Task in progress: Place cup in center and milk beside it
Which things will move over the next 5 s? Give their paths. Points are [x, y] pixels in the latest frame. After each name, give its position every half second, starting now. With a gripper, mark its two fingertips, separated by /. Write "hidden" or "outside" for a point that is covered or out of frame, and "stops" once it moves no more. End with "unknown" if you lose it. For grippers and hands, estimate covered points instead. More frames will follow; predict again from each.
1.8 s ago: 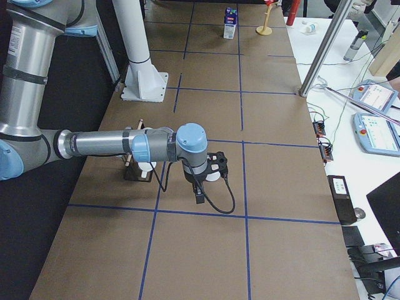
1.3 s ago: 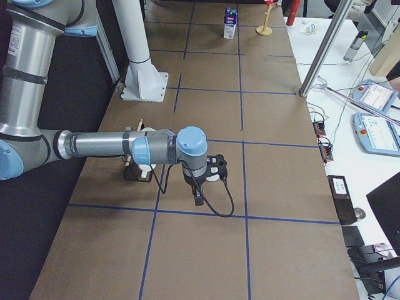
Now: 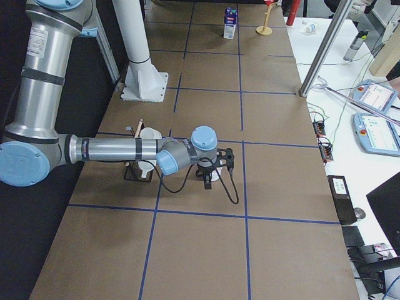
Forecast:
white cup with dark handle: [212, 171] [212, 171] [212, 171] [215, 153] [221, 114] [224, 105] [228, 96] [230, 89] stops
robot's left gripper: outside outside outside outside outside outside outside outside outside/[228, 1] [233, 6]/[232, 11] [233, 10]/[232, 15]
robot's right gripper: [207, 168]/[208, 186] [214, 163]/[214, 180] [213, 166]/[214, 179] [214, 168]/[214, 170] [222, 115]/[223, 116] [226, 82]/[226, 83] [230, 88]/[230, 89] [230, 89]/[229, 92] [235, 79]/[233, 91] [234, 86]/[231, 100] [233, 87]/[231, 101]

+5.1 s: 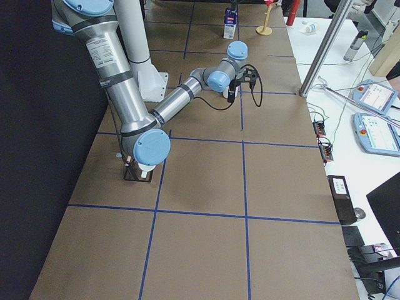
blue and white milk carton: [230, 23] [230, 23] [231, 34] [233, 47] [234, 59] [233, 66] [232, 70] [231, 72] hidden hidden hidden
robot's left gripper: [232, 11]/[231, 16] [231, 15]/[229, 20] [234, 15]/[234, 18] [232, 25]/[232, 28] [232, 49]/[233, 52] [232, 60]/[233, 64] [231, 62]/[232, 66] [232, 62]/[233, 67] [238, 38]/[241, 45] [237, 23]/[239, 28] [242, 3]/[240, 9]
robot's right gripper: [233, 87]/[230, 101] [232, 87]/[229, 102] [230, 86]/[228, 101] [227, 94]/[224, 109] [225, 100]/[222, 115] [225, 100]/[222, 115] [224, 101]/[221, 116] [223, 101]/[221, 116] [223, 100]/[221, 115] [225, 98]/[223, 114] [232, 114]/[231, 133]

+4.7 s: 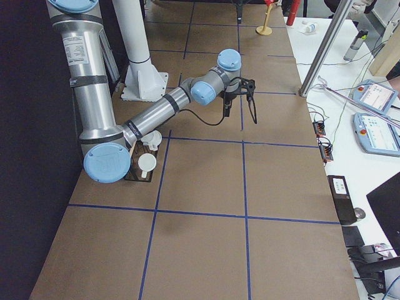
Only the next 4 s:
robot's left gripper: [239, 18]/[239, 23] outside/[239, 1] outside outside stops
robot's right gripper: [230, 99]/[227, 115] [230, 128]/[231, 148] [221, 162]/[226, 183] [210, 173]/[214, 194] [209, 178]/[213, 200] [208, 180]/[211, 202] [210, 179]/[213, 201] stops

